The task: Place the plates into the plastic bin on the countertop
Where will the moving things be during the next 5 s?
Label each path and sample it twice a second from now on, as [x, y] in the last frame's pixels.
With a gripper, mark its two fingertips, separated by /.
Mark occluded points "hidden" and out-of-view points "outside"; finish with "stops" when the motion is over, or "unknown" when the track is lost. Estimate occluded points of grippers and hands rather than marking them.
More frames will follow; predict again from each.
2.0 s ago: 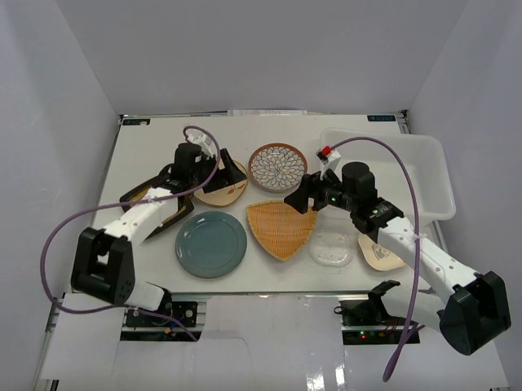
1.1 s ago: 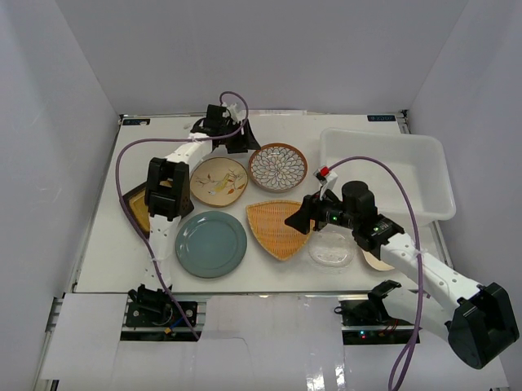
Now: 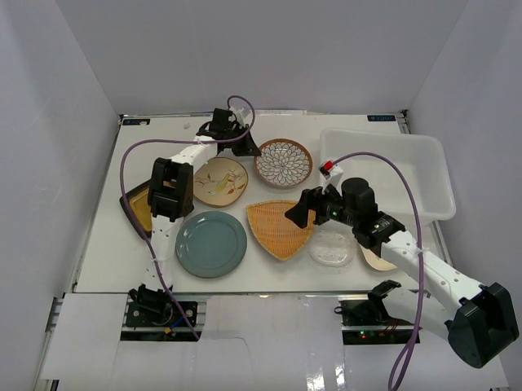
flower-patterned plate with brown rim: [283, 163] [267, 146] [266, 155] [275, 166] [342, 159] [358, 182] stops
tan plate with bird design: [219, 182] [219, 182] [219, 182] [219, 182] [219, 182] [219, 182] [219, 182] [219, 182] [219, 181] [242, 173] [318, 146]
robot's left gripper: [259, 152]/[259, 152] [231, 128]/[231, 128] [237, 150]/[237, 150] [232, 161]/[245, 156] [223, 194]/[241, 203] [221, 204]/[240, 215] [218, 203]/[238, 213] [180, 189]/[206, 193] [187, 192]/[212, 196] stops
robot's right gripper: [286, 213]/[305, 205] [293, 164]/[315, 163] [287, 154]/[305, 156] [300, 163]/[301, 163] [380, 160]/[381, 161] [378, 189]/[380, 190] [366, 151]/[386, 161] [231, 177]/[246, 175] [241, 185]/[248, 186] [248, 174]/[249, 174] [339, 141]/[339, 142]

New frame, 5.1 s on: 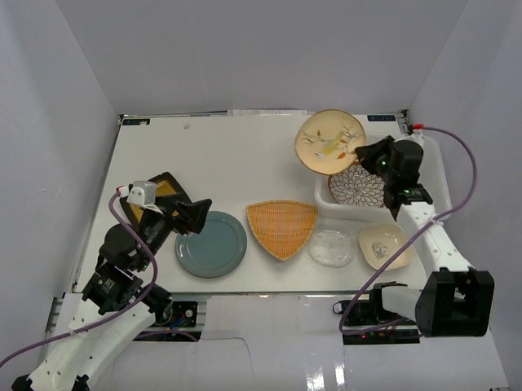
tan plate with bird design: [330, 142] [359, 182] [358, 187] stops
square black and yellow plate: [157, 205] [157, 205] [157, 205] [157, 205] [157, 205] [153, 205] [154, 201] [211, 175] [335, 139] [348, 160] [359, 180]
robot's left gripper: [186, 193]/[210, 199] [190, 194]/[214, 200] [192, 194]/[215, 200] [187, 192]/[212, 196] [166, 190]/[190, 189] [180, 193]/[202, 192] [182, 193]/[204, 193] [182, 194]/[204, 198] [183, 195]/[204, 202] [186, 195]/[207, 203] [207, 200]/[227, 207]
robot's right gripper: [356, 148]/[356, 149] [385, 187]/[385, 188] [379, 173]/[398, 191] [283, 167]/[287, 167] [194, 182]/[208, 181] [176, 203]/[185, 203] [176, 204]/[177, 204] [209, 167]/[209, 167] [355, 147]/[356, 147] [381, 182]/[382, 183] [383, 188]/[388, 194]

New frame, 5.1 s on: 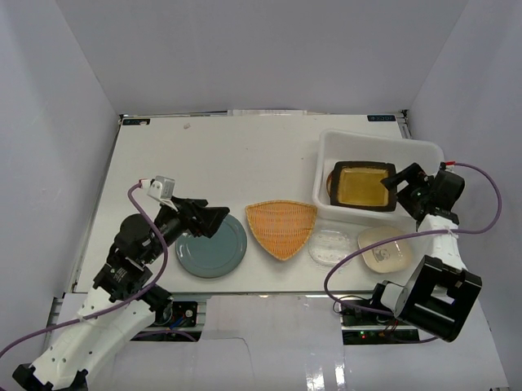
round teal plate: [211, 244] [211, 244] [211, 244] [209, 244] [199, 240] [191, 236] [191, 234] [310, 153] [361, 164] [364, 179] [363, 182]
robot's left gripper: [208, 200]/[228, 207] [200, 194]/[222, 200] [189, 190]/[213, 195] [187, 191]/[210, 197] [186, 192]/[209, 199] [187, 192]/[210, 198] [183, 187]/[206, 194] [211, 195]/[229, 202] [236, 225]/[252, 221] [244, 231]/[260, 224] [257, 213]/[257, 213]
robot's right gripper: [383, 180]/[398, 197] [347, 163]/[364, 169] [248, 248]/[264, 247] [234, 254]/[248, 258] [219, 252]/[223, 254] [214, 241]/[216, 242] [214, 232]/[214, 232] [316, 151]/[317, 152] [390, 182]/[391, 183] [380, 174]/[390, 193] [379, 175]/[392, 192]

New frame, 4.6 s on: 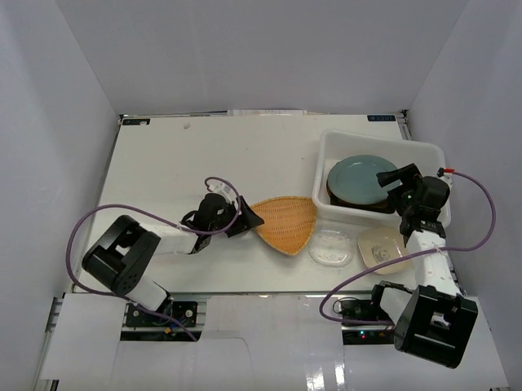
triangular orange wicker plate: [283, 223] [277, 220] [277, 179] [329, 174] [364, 174] [363, 177] [363, 177] [363, 177] [363, 177] [362, 174] [361, 172]
clear glass dish: [331, 248] [331, 248] [331, 248] [331, 248] [331, 248] [331, 248] [331, 248] [331, 248] [331, 248] [326, 248] [280, 233]
small square cream dish: [385, 250] [385, 250] [385, 250] [385, 250] [385, 250] [385, 250] [385, 250] [385, 250] [382, 249] [375, 241] [327, 250]
robot's left gripper: [249, 227]/[263, 221] [253, 210]/[253, 210] [241, 176]/[241, 176] [316, 157]/[316, 157] [332, 153]/[351, 152] [287, 169]/[306, 172] [286, 235]/[306, 241] [294, 246]/[313, 254] [304, 239]/[322, 247] [307, 238]/[309, 239] [264, 233]/[264, 233]
robot's right gripper: [380, 174]/[392, 193] [378, 175]/[392, 192] [376, 160]/[377, 161] [395, 125]/[397, 126] [379, 151]/[381, 151] [370, 176]/[374, 177] [377, 224]/[391, 236] [402, 240]/[416, 260] [394, 258]/[404, 277] [392, 259]/[393, 260] [346, 252]/[346, 252]

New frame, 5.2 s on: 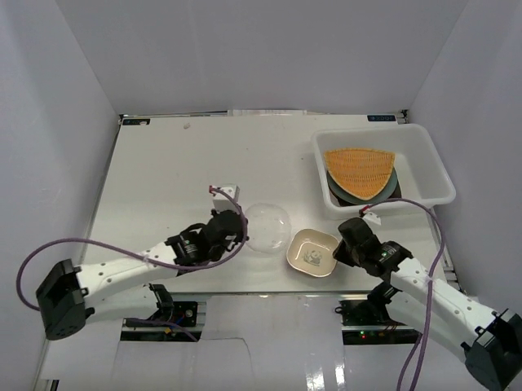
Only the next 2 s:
clear glass dish: [267, 228] [282, 201] [315, 178] [349, 156] [357, 166]
small square cream dish: [312, 253] [330, 210] [356, 167] stops
robot's left gripper: [246, 220]/[246, 220] [235, 187]/[235, 187] [293, 167]/[293, 167] [332, 144]/[332, 144] [328, 153]/[351, 154]
robot's right gripper: [335, 252]/[335, 253] [351, 165]/[351, 165] [376, 170]/[378, 171] [407, 163]/[407, 163] [393, 162]/[399, 168]

